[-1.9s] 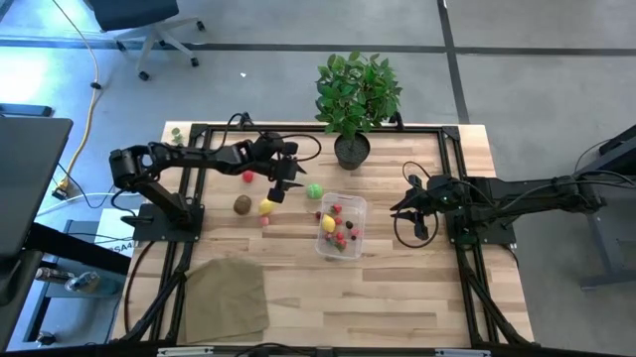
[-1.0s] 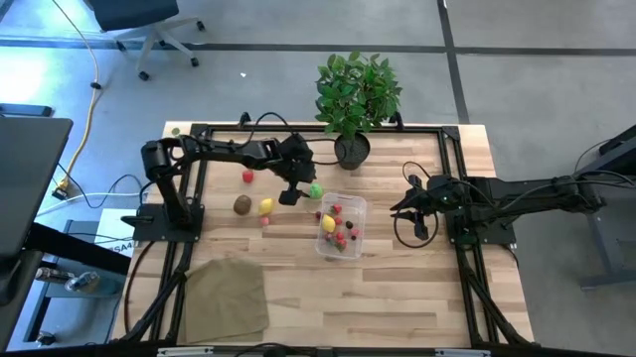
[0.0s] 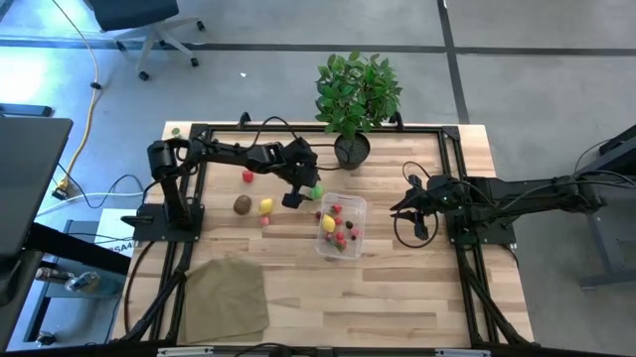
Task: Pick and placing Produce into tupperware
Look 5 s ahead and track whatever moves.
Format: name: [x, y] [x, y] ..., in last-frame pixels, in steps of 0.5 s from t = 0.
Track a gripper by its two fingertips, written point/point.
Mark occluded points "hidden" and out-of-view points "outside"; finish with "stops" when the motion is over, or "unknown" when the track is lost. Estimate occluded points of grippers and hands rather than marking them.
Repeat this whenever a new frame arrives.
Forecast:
green round fruit: [314, 190] [314, 190] [314, 190] [314, 190] [314, 191] [314, 191] [309, 185] [301, 179] [294, 178] [300, 183] [320, 191]
robot's left gripper: [320, 181]/[312, 200] [320, 184]/[313, 203] [319, 185]/[311, 203] [318, 186]/[311, 203] [318, 188]/[313, 200] [318, 188]/[313, 200] [315, 183]/[310, 195] [302, 172]/[298, 185] [297, 175]/[292, 187] [302, 180]/[295, 194] [324, 184]/[321, 201]

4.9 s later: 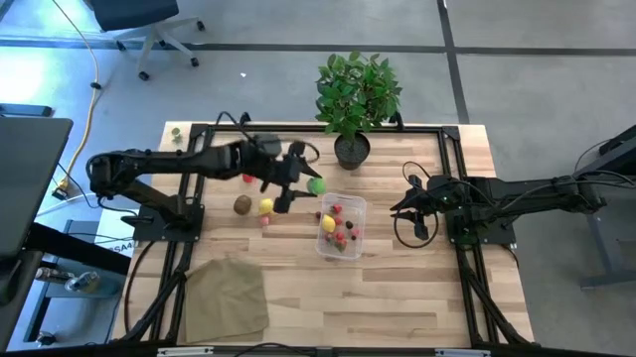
green round fruit: [316, 185] [336, 213] [343, 224] [343, 227] stops
robot's left gripper: [321, 180]/[317, 196] [339, 210]/[336, 226] [348, 219]/[341, 233] [343, 223]/[337, 237] [341, 222]/[335, 235] [341, 221]/[335, 235] [342, 218]/[334, 237] [342, 218]/[335, 236] [338, 215]/[331, 232] [326, 203]/[321, 217] [309, 187]/[305, 198]

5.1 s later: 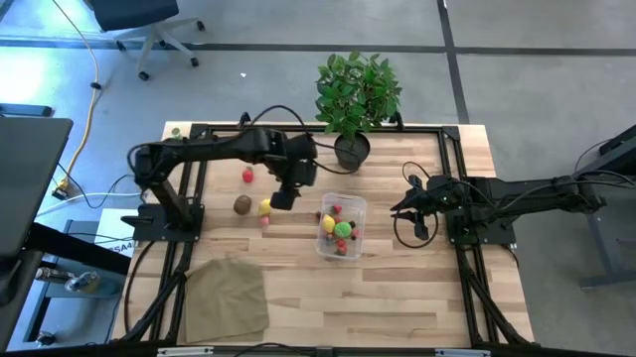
robot's left gripper: [303, 184]/[299, 196] [264, 169]/[267, 178] [259, 179]/[265, 186] [261, 193]/[268, 200] [262, 196]/[269, 202] [259, 199]/[266, 205] [264, 199]/[271, 205] [263, 198]/[270, 205] [264, 198]/[270, 205] [263, 198]/[269, 205] [258, 197]/[270, 208]

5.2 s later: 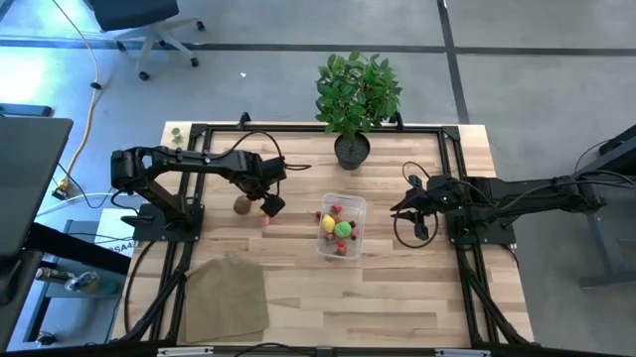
robot's left gripper: [258, 197]/[270, 208] [260, 203]/[272, 212] [261, 203]/[272, 213] [261, 203]/[270, 211] [261, 203]/[270, 211] [261, 203]/[270, 211] [263, 202]/[271, 210] [268, 189]/[276, 197] [282, 158]/[287, 165] [280, 164]/[282, 168] [273, 165]/[275, 168]

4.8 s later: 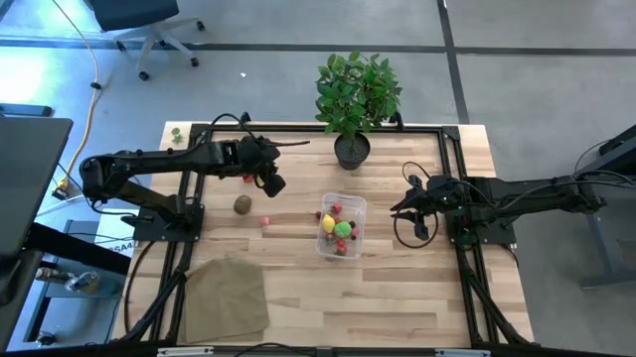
robot's left gripper: [275, 165]/[277, 168] [269, 164]/[272, 167] [260, 159]/[263, 162] [242, 160]/[246, 162] [245, 168]/[249, 169] [236, 161]/[246, 164] [240, 161]/[255, 166] [245, 168]/[259, 173] stops

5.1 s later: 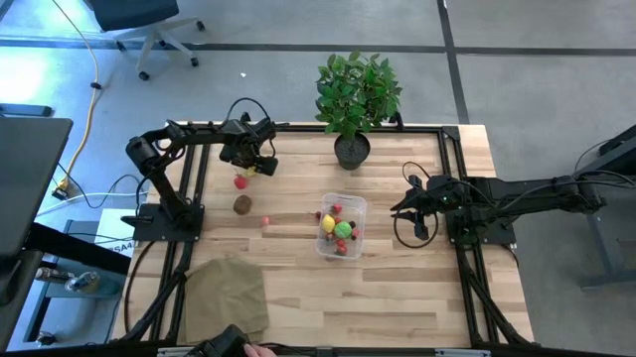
yellow lemon: [248, 170] [248, 166] [247, 160] [252, 134] [278, 152] [312, 185] [341, 212] [348, 212] [348, 209] [349, 211] [353, 211]
robot's left gripper: [247, 168]/[258, 171] [247, 168]/[257, 172] [248, 161]/[258, 164] [252, 134]/[262, 140] [281, 146]/[286, 158] [320, 193]/[320, 206] [344, 209]/[342, 222] [347, 209]/[346, 221] [348, 204]/[347, 217] [349, 204]/[347, 218] [345, 211]/[343, 222]

